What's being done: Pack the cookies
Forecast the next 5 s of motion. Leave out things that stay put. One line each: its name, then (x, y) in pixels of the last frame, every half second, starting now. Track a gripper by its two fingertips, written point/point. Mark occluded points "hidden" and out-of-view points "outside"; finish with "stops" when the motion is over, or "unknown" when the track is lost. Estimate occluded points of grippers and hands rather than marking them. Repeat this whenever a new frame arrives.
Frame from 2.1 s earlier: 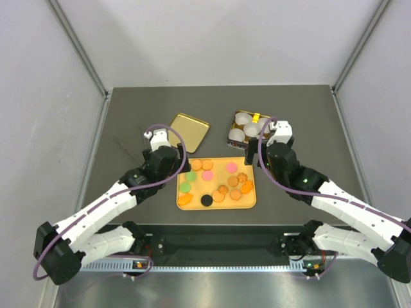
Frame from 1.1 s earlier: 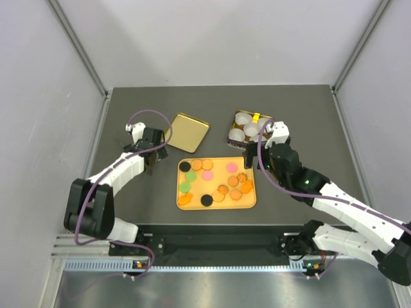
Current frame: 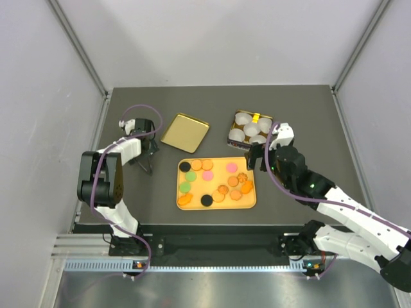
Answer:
metal tongs: (138, 150) (138, 150) (138, 150) (138, 140) (149, 133) (176, 145) (198, 163) (213, 177) (220, 179) (223, 179) (223, 180)
robot's left gripper: (134, 161)/(150, 153) (131, 161)/(147, 152) (137, 159)/(148, 153) (141, 153)/(152, 148) (152, 144)/(165, 141) (175, 155)/(187, 155) (195, 171)/(207, 174) (204, 181)/(215, 184) (210, 183)/(221, 188) (213, 181)/(224, 186) (215, 181)/(225, 186)

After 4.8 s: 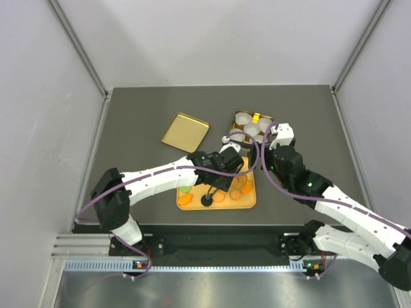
metal tongs: (223, 180) (223, 180) (223, 180) (223, 180) (224, 180) (225, 177) (227, 172) (231, 150) (235, 131) stops
robot's left gripper: (214, 181)/(225, 186) (215, 181)/(224, 185) (215, 181)/(223, 184) (214, 182)/(222, 186) (214, 183)/(222, 187) (217, 179)/(224, 183) (219, 176)/(226, 179) (225, 148)/(233, 151) (227, 134)/(234, 137) stops
robot's right gripper: (249, 152)/(273, 149) (249, 152)/(273, 149) (249, 152)/(273, 149) (249, 152)/(273, 149) (250, 152)/(273, 149) (250, 151)/(274, 148) (260, 146)/(285, 145) (271, 140)/(297, 142) (274, 141)/(301, 143) stops

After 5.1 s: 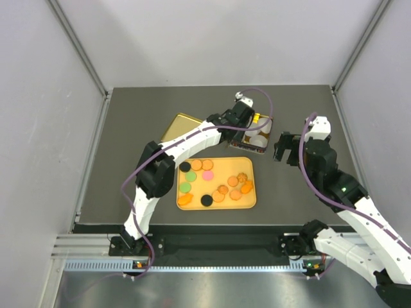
metal tongs: (238, 130) (239, 127) (223, 133) (201, 158) (192, 176) (194, 183) (196, 186) (197, 184) (201, 180) (216, 164) (246, 136)
pink round cookie: (207, 175) (207, 175) (207, 175) (207, 175) (207, 175) (207, 175) (209, 176) (212, 174) (216, 170) (229, 154) hidden
robot's left gripper: (229, 132)/(237, 135) (230, 128)/(239, 132) (217, 135)/(227, 138) (189, 166)/(199, 170) (183, 183)/(193, 187) (185, 187)/(194, 191) (186, 190)/(196, 195) (189, 189)/(197, 193) (193, 186)/(200, 190) (209, 168)/(217, 171) (241, 137)/(248, 140)
robot's right gripper: (277, 143)/(303, 144) (277, 143)/(303, 144) (273, 143)/(300, 143) (269, 143)/(295, 143) (268, 143)/(294, 143) (268, 144)/(294, 144) (269, 144)/(294, 144) (269, 144)/(295, 144) stops

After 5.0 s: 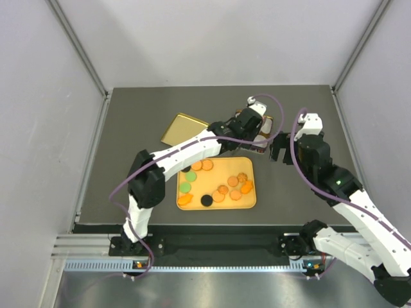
metal tongs: (247, 135) (249, 134) (250, 133) (250, 133) (249, 130) (229, 144) (212, 177) (208, 192) stops
robot's left gripper: (241, 136)/(248, 140) (246, 134)/(252, 138) (246, 134)/(253, 138) (246, 134)/(255, 139) (248, 132)/(256, 136) (222, 142)/(231, 146) (200, 182)/(209, 187) (198, 194)/(207, 200) stops

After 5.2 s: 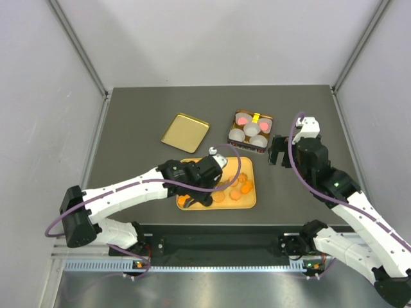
metal tongs: (207, 192) (222, 172) (243, 144) (246, 133) (246, 134) (245, 134) (227, 161) (220, 181) (217, 195) (217, 200) (217, 196)
orange swirl cookie: (221, 185) (224, 177) hidden hidden hidden hidden (254, 128) stops
orange round cookie: (236, 194) (236, 194) (236, 194) (236, 194) (236, 194) (236, 194) (236, 194) (236, 194) (236, 194) (235, 192) (235, 186)
robot's left gripper: (199, 193)/(206, 198) (213, 174)/(220, 178) (236, 143)/(242, 147) (237, 137)/(243, 140) (236, 137)/(245, 141) (235, 137)/(245, 142) (218, 159)/(228, 165) (206, 195)/(215, 203) (206, 200)/(215, 209) (207, 202)/(215, 210) (207, 198)/(213, 204)

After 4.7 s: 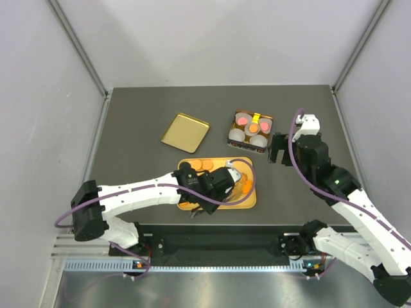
metal tongs: (217, 201) (217, 191) (236, 165) (248, 148) (249, 148) (249, 147) (247, 148) (232, 154) (224, 177) (224, 186) (227, 188)
orange round cookie: (235, 191) (235, 182) hidden hidden hidden hidden hidden (258, 143) stops
robot's left gripper: (208, 202)/(214, 209) (210, 189)/(216, 195) (234, 156)/(241, 161) (240, 149)/(247, 154) (241, 150)/(248, 155) (241, 149)/(248, 155) (241, 148)/(248, 154) (229, 146)/(237, 151) (215, 185)/(222, 192) (217, 191)/(225, 198) (218, 193)/(225, 201)

